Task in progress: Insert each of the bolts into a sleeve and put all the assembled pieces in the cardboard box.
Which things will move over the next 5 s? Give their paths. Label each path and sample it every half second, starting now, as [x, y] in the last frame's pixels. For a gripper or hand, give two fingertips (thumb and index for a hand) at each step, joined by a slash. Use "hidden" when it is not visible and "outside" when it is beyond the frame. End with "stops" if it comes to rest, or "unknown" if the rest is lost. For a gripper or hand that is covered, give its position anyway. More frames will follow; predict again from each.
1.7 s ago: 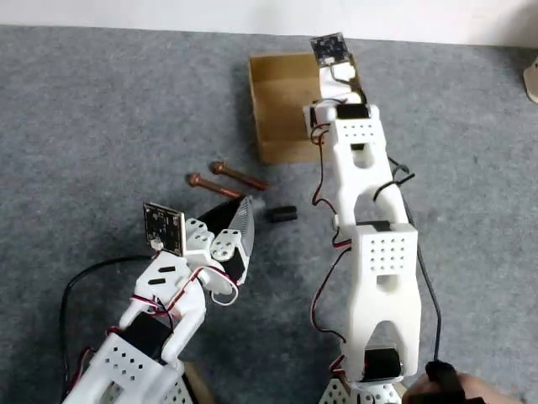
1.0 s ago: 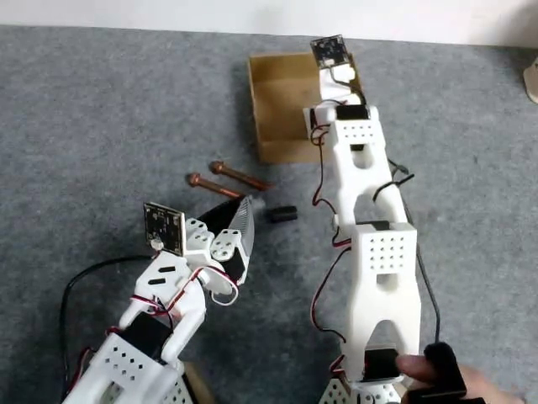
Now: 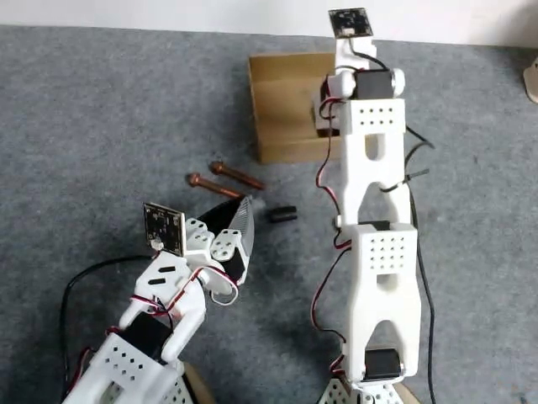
left gripper: [245, 196]/[250, 197] [243, 197]/[248, 198] [239, 198]/[245, 198] [238, 206]/[244, 205] [220, 205]/[226, 205] [200, 201]/[206, 201] [189, 199]/[196, 198] [179, 198]/[187, 194] [175, 196]/[185, 189] [181, 189]/[196, 175] [184, 190]/[200, 173]
right gripper: [344, 109]/[363, 108] [353, 109]/[373, 108] [363, 117]/[383, 117] [370, 154]/[389, 154] [367, 208]/[387, 207] [362, 240]/[380, 237] [358, 246]/[376, 242] [353, 247]/[371, 243] [349, 248]/[365, 244] stops

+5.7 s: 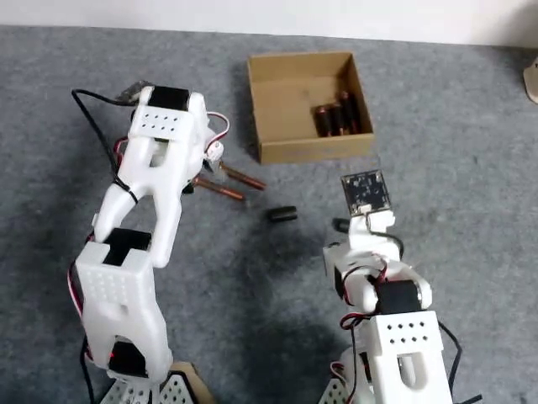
copper bolt: [215, 187] [215, 187] [215, 187] [215, 187] [215, 190] [215, 190] [215, 190] [210, 193] [203, 192] [200, 194] [191, 194]
left gripper: [188, 192]/[207, 170] [191, 193]/[208, 171] [193, 194]/[210, 171] [196, 194]/[212, 172] [204, 208]/[222, 185] [198, 205]/[214, 183] [201, 203]/[213, 185] [198, 197]/[208, 186] [195, 193]/[205, 185] [194, 191]/[204, 187] [185, 192]/[196, 188]
right gripper: [345, 250]/[360, 246] [338, 251]/[352, 247] [331, 251]/[344, 247] [324, 252]/[335, 248] [324, 252]/[335, 248] [324, 252]/[335, 248] [324, 252]/[335, 248] [324, 252]/[335, 248] [324, 254]/[335, 250] [319, 262]/[330, 253] [309, 255]/[319, 240]

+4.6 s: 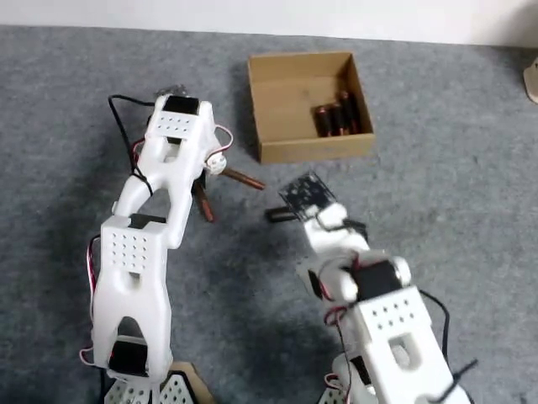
copper bolt: [200, 194] [189, 194] [178, 190] [169, 187] [169, 187] [169, 187] [169, 187] [169, 187] [169, 187] [172, 182] [178, 170]
left gripper: [193, 191]/[204, 187] [183, 192]/[194, 189] [172, 188]/[183, 185] [162, 183]/[173, 180] [162, 183]/[173, 180] [162, 183]/[173, 180] [162, 183]/[173, 180] [162, 183]/[173, 180] [162, 183]/[173, 180] [165, 178]/[176, 174] [171, 163]/[182, 160]
right gripper: [318, 263]/[329, 254] [307, 252]/[316, 237] [298, 242]/[302, 221] [282, 229]/[285, 205] [280, 231]/[282, 207] [278, 229]/[281, 204] [280, 225]/[282, 202] [281, 223]/[282, 203] [282, 222]/[282, 205] [286, 215]/[288, 201] [296, 200]/[300, 188]

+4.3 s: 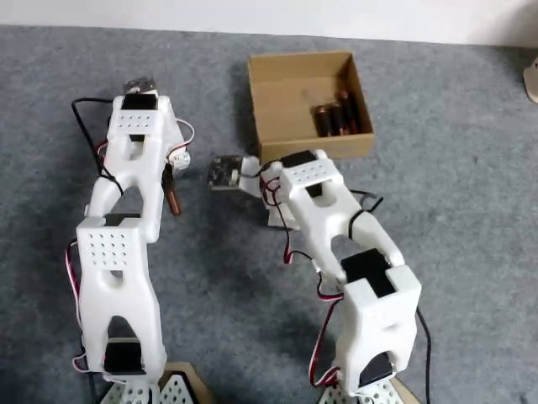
copper bolt: [169, 187] [176, 174] [182, 162] [189, 150] [200, 171] [209, 197] [214, 200] [221, 201] [229, 202] [236, 203] [243, 206]
black sleeve: hidden hidden hidden hidden [315, 209] [315, 242] [298, 251] [291, 249] [283, 247] [277, 245] [277, 245]
left gripper: [162, 183]/[173, 180] [168, 169]/[180, 166] [175, 154]/[186, 151] [181, 140]/[192, 136] [191, 157]/[203, 154] [198, 179]/[209, 177] [204, 189]/[215, 186] [212, 188]/[223, 185] [219, 188]/[231, 184] [227, 188]/[240, 184] [237, 192]/[249, 188]
right gripper: [282, 221]/[282, 206] [292, 206]/[295, 193] [301, 191]/[308, 180] [311, 176]/[321, 167] [301, 201]/[314, 192] [300, 233]/[314, 225] [282, 242]/[296, 231] [274, 240]/[288, 229] [267, 238]/[280, 228] [261, 237]/[273, 226] [261, 237]/[274, 226]

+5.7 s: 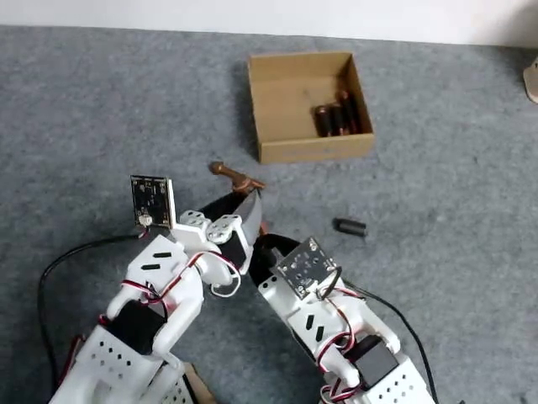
copper bolt: [251, 206] [250, 206] [245, 204] [246, 205] [248, 206] [250, 208] [250, 208] [243, 192] [243, 188] [247, 183] [251, 192]
black sleeve: [266, 254] [269, 252] [268, 251] [270, 248] [273, 246] [275, 243] [274, 242] [269, 227] [268, 224] [268, 225] [265, 227]
left gripper: [245, 192]/[257, 189] [244, 191]/[256, 188] [235, 188]/[247, 183] [238, 190]/[250, 186] [240, 192]/[252, 188] [243, 194]/[255, 190] [243, 193]/[255, 190] [234, 180]/[247, 175] [235, 176]/[249, 171] [240, 167]/[253, 162] [244, 178]/[256, 175]
right gripper: [255, 245]/[266, 235] [255, 242]/[268, 232] [253, 241]/[266, 231] [255, 238]/[268, 229] [256, 236]/[270, 227] [258, 234]/[272, 225] [257, 233]/[271, 223] [253, 220]/[267, 208] [251, 217]/[266, 205] stops

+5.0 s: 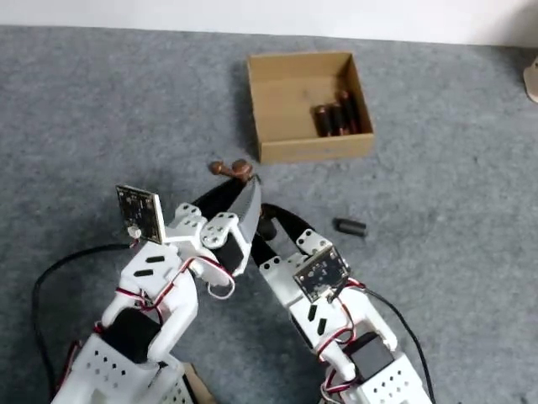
copper bolt: [251, 192] [259, 215] [277, 219] [278, 222] [302, 221] [312, 225] [324, 216] [325, 162] [319, 133] [312, 120] [308, 112]
black sleeve: [265, 227] [267, 227] [278, 221] [279, 224] [302, 221] [311, 225] [324, 214] [324, 157] hidden hidden hidden
left gripper: [244, 178]/[256, 175] [252, 203]/[265, 199] [240, 205]/[294, 213] [246, 210]/[310, 247] [222, 196]/[287, 198] [222, 194]/[267, 189] [211, 195]/[255, 188] stops
right gripper: [249, 220]/[262, 206] [252, 220]/[267, 207] [261, 206]/[282, 197] [262, 211]/[281, 201] [286, 208]/[306, 199] [296, 214]/[315, 206] [309, 206]/[328, 199] [309, 152]/[330, 146] [309, 133]/[328, 129] [304, 120]/[323, 116] [300, 112]/[319, 108]
hand on the right: outside outside outside outside outside outside outside outside outside [422, 353]/[403, 390] [419, 333]/[403, 387]

